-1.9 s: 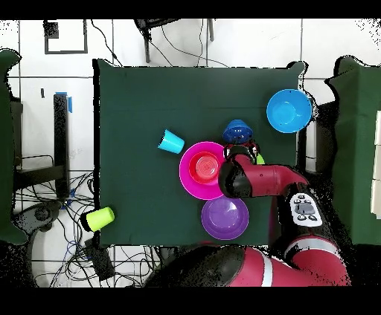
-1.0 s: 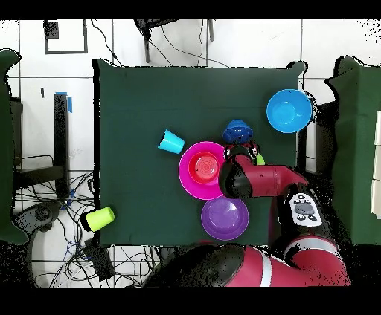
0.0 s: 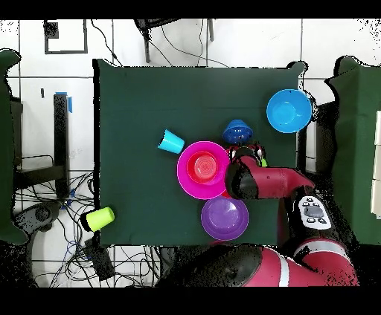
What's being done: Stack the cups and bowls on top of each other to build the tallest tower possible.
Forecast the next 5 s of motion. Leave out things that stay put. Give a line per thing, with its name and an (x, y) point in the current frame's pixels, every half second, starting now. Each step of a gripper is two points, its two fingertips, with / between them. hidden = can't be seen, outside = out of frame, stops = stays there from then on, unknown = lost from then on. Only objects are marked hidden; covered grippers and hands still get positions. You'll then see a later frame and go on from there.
large pink bowl: (205, 170) (204, 170) (204, 170) (203, 170) (203, 170) (203, 170) (200, 171) (198, 172) (195, 174) (193, 176) (192, 177)
small red bowl: (202, 167) (202, 167) (202, 167) (201, 167) (201, 167) (200, 167) (198, 168) (195, 169) (193, 170) (191, 172) (189, 173)
lime green bowl: (251, 168) (251, 168) (252, 167) (253, 167) (253, 166) (253, 166) (254, 166) (256, 165) (264, 167) (268, 168) (268, 168)
large orange-red bowl: (237, 177) (237, 177) (237, 177) (236, 177) (236, 177) (236, 177) (235, 178) hidden (226, 180) (225, 181) (223, 182)
yellow cup: hidden hidden hidden hidden hidden hidden (277, 180) (280, 180) (293, 187) hidden hidden
gripper: (242, 142)/(253, 141) (241, 142)/(253, 142) (242, 142)/(253, 141) (238, 139)/(249, 138) (239, 137)/(250, 136) (237, 137)/(248, 136) (235, 141)/(246, 140) (232, 144)/(243, 143) (223, 145)/(234, 144) (219, 149)/(230, 147) (220, 152)/(231, 150)

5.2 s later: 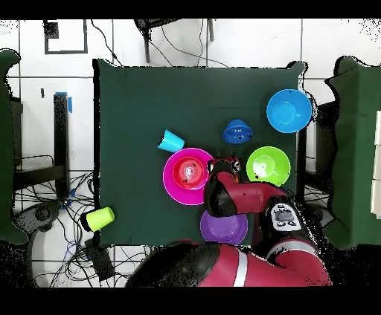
large pink bowl: (191, 177) (189, 177) (186, 178) (183, 179) (182, 179) (180, 180) (180, 180) (180, 180) (180, 180) (181, 179) (186, 175)
small red bowl: (189, 172) (186, 173) (182, 174) (180, 175) (179, 175) (177, 176) (177, 176) (177, 176) (177, 176) (179, 175) (184, 171)
large orange-red bowl: (223, 182) (220, 183) (216, 185) (214, 186) (217, 185) (232, 182) (231, 182) (231, 182) (231, 182) (231, 182) (234, 183)
gripper: (220, 153)/(231, 151) (218, 154)/(229, 153) (211, 154)/(222, 153) (208, 155)/(219, 155) (207, 156)/(218, 156) (204, 158)/(215, 158) (197, 161)/(208, 162) (198, 168)/(209, 169) (199, 169)/(210, 170) (203, 169)/(214, 170) (215, 173)/(226, 174)

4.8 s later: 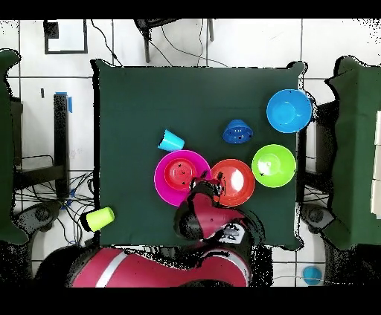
large pink bowl: (183, 178) (190, 171) stops
small red bowl: (180, 174) (189, 166) stops
light blue cup: (171, 140) (174, 133) (176, 131) (174, 133) (172, 136) stops
gripper: (210, 171)/(221, 173) (217, 171)/(228, 173) (221, 168)/(232, 170) (225, 161)/(236, 163) (225, 154)/(236, 157) (228, 148)/(239, 152) (228, 144)/(239, 148) (222, 144)/(233, 149) (221, 147)/(232, 152) (222, 151)/(232, 156) (225, 152)/(235, 158)

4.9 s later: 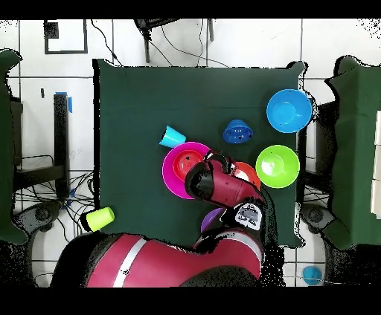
gripper: (224, 152)/(234, 157) (242, 156)/(252, 163) (253, 160)/(262, 168) (250, 166)/(259, 173) (248, 167)/(257, 174) (242, 170)/(251, 177) (241, 170)/(250, 177) (239, 169)/(249, 177) (237, 167)/(246, 175) (233, 163)/(242, 171) (236, 162)/(244, 169)

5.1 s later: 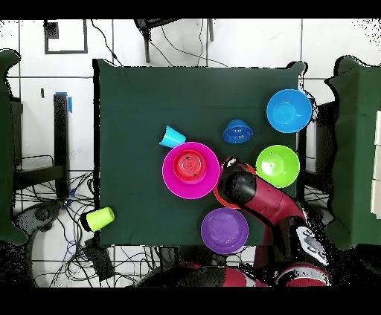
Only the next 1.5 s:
gripper: (236, 162)/(244, 169) (238, 160)/(246, 168) (248, 168)/(256, 176) (261, 180)/(269, 188)

